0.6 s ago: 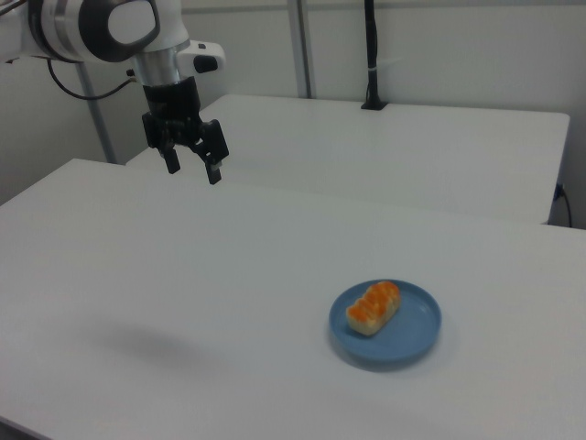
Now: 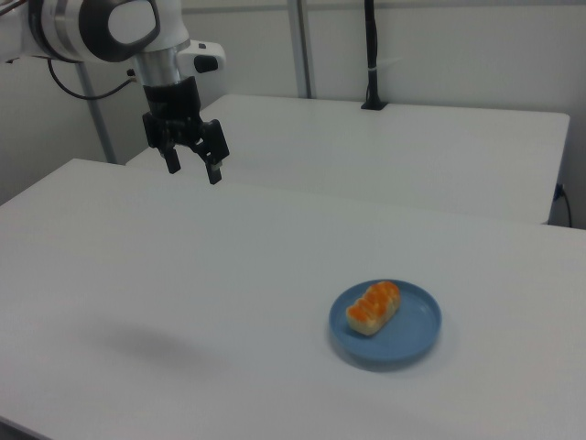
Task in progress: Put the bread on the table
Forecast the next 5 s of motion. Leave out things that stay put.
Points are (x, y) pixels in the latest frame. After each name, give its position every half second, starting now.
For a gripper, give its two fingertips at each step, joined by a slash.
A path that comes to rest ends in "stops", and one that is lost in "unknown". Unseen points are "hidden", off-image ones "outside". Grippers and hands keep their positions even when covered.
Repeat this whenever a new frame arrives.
orange-topped bread loaf: (374, 308) (374, 308) (374, 308) (374, 308) (374, 308) (373, 307) (372, 300) (371, 293) (305, 259) (266, 250) (253, 262)
gripper: (215, 180)/(178, 171) (233, 181)/(195, 172) (345, 226)/(301, 216) (382, 260)/(342, 245) (391, 297)/(355, 281) (382, 301)/(361, 291) (378, 298)/(369, 294) (374, 283)/(369, 282) (309, 238)/(305, 237) (249, 244)/(244, 243) (255, 264)/(241, 261)

